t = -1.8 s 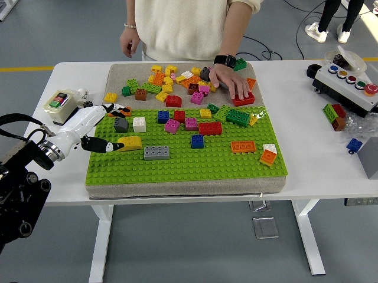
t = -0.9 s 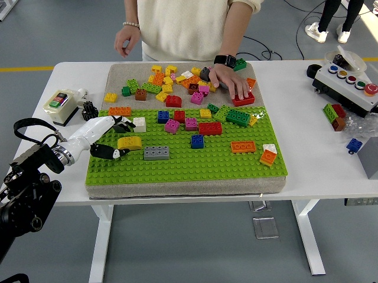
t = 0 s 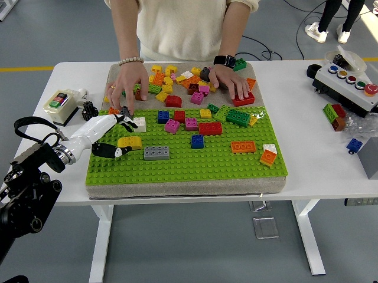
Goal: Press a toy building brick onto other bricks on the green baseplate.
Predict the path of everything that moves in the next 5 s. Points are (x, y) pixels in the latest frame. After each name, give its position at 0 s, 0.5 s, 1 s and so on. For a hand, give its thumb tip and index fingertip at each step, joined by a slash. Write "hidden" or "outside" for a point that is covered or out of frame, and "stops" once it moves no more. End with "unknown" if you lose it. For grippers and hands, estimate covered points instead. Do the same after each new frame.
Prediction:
yellow curved brick: (130, 143) (130, 143) (130, 143) (130, 143) (130, 143) (131, 143) (132, 139) (136, 137) (144, 140) (153, 144) (156, 146)
dark gray brick: (127, 114) (149, 111) stops
long red brick: (243, 99) (243, 99) (243, 99) (243, 99) (243, 99) (243, 99) (243, 99) (243, 99) (240, 97) (235, 91) (234, 76)
robot hand: (131, 148)/(137, 127) (131, 147)/(136, 129) (131, 149)/(136, 130) (131, 150)/(137, 132) (131, 150)/(138, 132) (133, 148)/(137, 134) (133, 144)/(137, 132) (138, 142)/(141, 130) (146, 146)/(150, 134) (154, 151)/(158, 138) (157, 152)/(161, 140)
human hand on the left: (144, 99)/(131, 114) (163, 91)/(155, 108) (128, 62)/(115, 72) (113, 57)/(106, 61) (114, 61)/(101, 62) (116, 61)/(100, 62) (117, 61)/(106, 67) stops
human hand on the right: (216, 87)/(233, 98) (216, 87)/(233, 98) (216, 87)/(233, 98) (216, 87)/(233, 98) (216, 87)/(233, 98) (216, 87)/(233, 98) (216, 87)/(233, 98) (216, 88)/(229, 102) (217, 89)/(227, 100) (223, 86)/(227, 92) (233, 66)/(243, 74)

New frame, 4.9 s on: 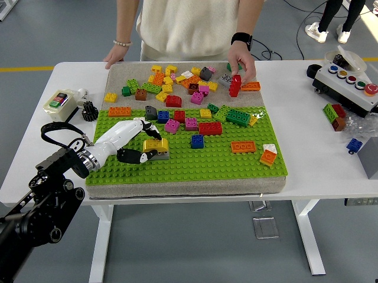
long red brick: (235, 85) (231, 39) (221, 21) (223, 29) (229, 36) (228, 35) (228, 30) (228, 27) (226, 28) (222, 27) (221, 27)
robot hand: (157, 152)/(161, 139) (157, 153)/(161, 141) (157, 154)/(161, 142) (158, 154)/(162, 143) (158, 156)/(162, 143) (157, 159)/(161, 142) (157, 160)/(162, 141) (157, 159)/(162, 139) (158, 158)/(162, 138) stops
human hand on the left: (120, 61)/(107, 68) (115, 60)/(107, 63) (110, 63)/(104, 63) (107, 67)/(101, 65) stops
human hand on the right: (234, 74)/(243, 83) (227, 33)/(239, 39) (218, 24)/(228, 24) (220, 35)/(227, 33) (224, 41)/(232, 40) (224, 40)/(231, 40) (224, 37)/(231, 34) (223, 34)/(231, 33) (222, 35)/(228, 33) (219, 28)/(226, 34) (219, 26)/(226, 34)

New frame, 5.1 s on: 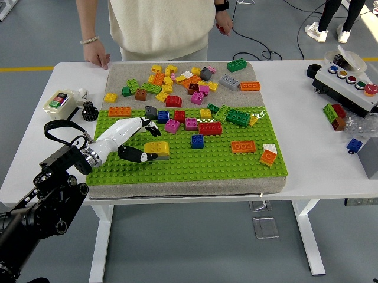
long red brick: (221, 27) (222, 28) (228, 31) (237, 43) (236, 57) (236, 61) stops
robot hand: (157, 156)/(161, 135) (158, 155)/(161, 134) (158, 155)/(161, 134) (159, 156)/(162, 134) (162, 162)/(160, 140) (163, 163)/(159, 144) (165, 163)/(159, 146) stops
human hand on the left: (106, 68)/(100, 66) (106, 68)/(100, 66) (106, 68)/(100, 66) (108, 67)/(102, 65) (117, 61)/(112, 61) (142, 56)/(139, 58) (150, 56)/(148, 59) (144, 58)/(139, 60) (138, 59)/(131, 61) stops
human hand on the right: (219, 27)/(226, 34) (219, 27)/(227, 34) (224, 30)/(232, 37) (231, 43)/(240, 51) (232, 55)/(237, 66) (234, 57)/(237, 70) (234, 57)/(237, 70) (232, 58)/(237, 70) stops

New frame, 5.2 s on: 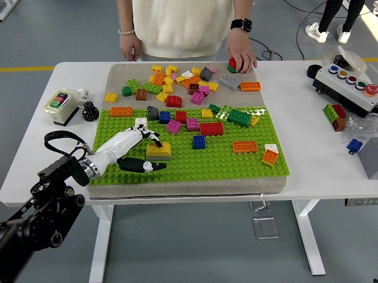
pink square brick: (174, 127) (173, 127) (172, 126) (172, 126) (172, 126) (172, 126) (172, 126) (156, 130) (133, 137) (128, 143) (128, 143)
long red brick: (236, 62) (236, 62) (236, 62) (237, 63) (238, 64) (237, 64) (236, 64) (236, 64) (236, 64) (235, 61) (228, 47)
long dark green brick: (237, 67) (236, 67) (236, 67) (237, 68) (237, 68) (236, 68) (235, 68) (235, 68) (235, 68) (234, 66) (223, 51)
robot hand: (166, 166)/(161, 147) (164, 165)/(159, 146) (163, 164)/(158, 145) (164, 162)/(159, 143) (164, 159)/(159, 140) (159, 145)/(153, 123) (149, 130)/(143, 101) (140, 124)/(135, 91) (133, 123)/(126, 89) (127, 125)/(120, 92) (125, 131)/(123, 104)
human hand on the left: (136, 58)/(131, 61) (137, 58)/(131, 61) (138, 59)/(132, 61) (143, 57)/(138, 61) (128, 58)/(125, 60) (111, 60)/(107, 64) (149, 93)/(144, 102) (160, 120)/(155, 132) (137, 125)/(132, 137) (147, 101)/(145, 110) (200, 40)/(204, 50)
human hand on the right: (230, 58)/(237, 71) (230, 58)/(237, 71) (230, 59)/(237, 72) (230, 61)/(238, 74) (230, 62)/(241, 77) (228, 63)/(239, 75) (225, 63)/(237, 74) (225, 63)/(237, 73) (225, 63)/(237, 74) (226, 61)/(237, 71) (220, 44)/(229, 56)

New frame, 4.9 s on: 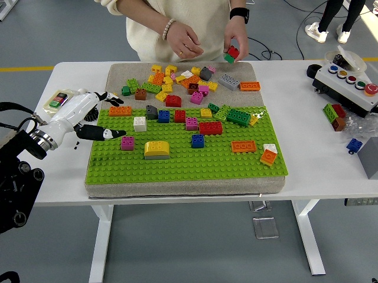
long red brick: (234, 52) (209, 33) (213, 38) (200, 31) (201, 33) (200, 34) (178, 42) (131, 62) (130, 65) (127, 66) (126, 66)
long dark green brick: (230, 57) (198, 36) (181, 44) (191, 31) (193, 32) (192, 34) (173, 37) (127, 57) (126, 60) (122, 63) (120, 64)
robot hand: (126, 133)/(123, 103) (123, 125)/(125, 111) (122, 127)/(125, 120) (128, 146)/(133, 128) (133, 149)/(138, 127) (129, 150)/(136, 129) (128, 153)/(134, 131) (128, 153)/(133, 134) (128, 151)/(133, 136) (128, 147)/(132, 136) (128, 147)/(132, 136)
human hand on the left: (199, 44)/(203, 52) (199, 29)/(204, 44) (182, 39)/(185, 55) (188, 28)/(197, 45) (190, 28)/(196, 43) (192, 28)/(197, 44) (176, 33)/(182, 51) (127, 60)/(136, 67) (124, 68)/(134, 71) (117, 74)/(130, 75) (113, 75)/(130, 76)
human hand on the right: (226, 51)/(236, 61) (206, 25)/(209, 41) (209, 31)/(208, 44) (194, 21)/(199, 41) (194, 22)/(200, 42) (194, 24)/(200, 45) (196, 31)/(201, 54) (225, 56)/(230, 64) (217, 61)/(229, 69) stops

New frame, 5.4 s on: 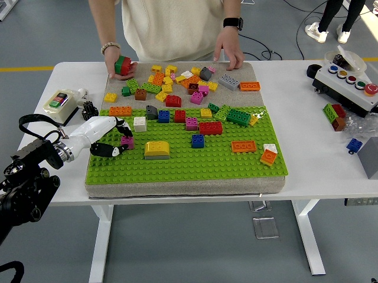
long dark green brick: (119, 65) (124, 58) stops
robot hand: (128, 146)/(132, 136) (128, 146)/(132, 137) (126, 142)/(131, 136) (129, 147)/(135, 126) (131, 152)/(137, 127) (129, 152)/(134, 129) (129, 152)/(133, 132) (126, 150)/(132, 133) (126, 150)/(131, 135) stops
human hand on the left: (112, 76)/(131, 76) (110, 62)/(126, 73) (110, 60)/(125, 75) stops
human hand on the right: (215, 60)/(229, 69) (238, 64)/(247, 68) (231, 70)/(243, 80) stops

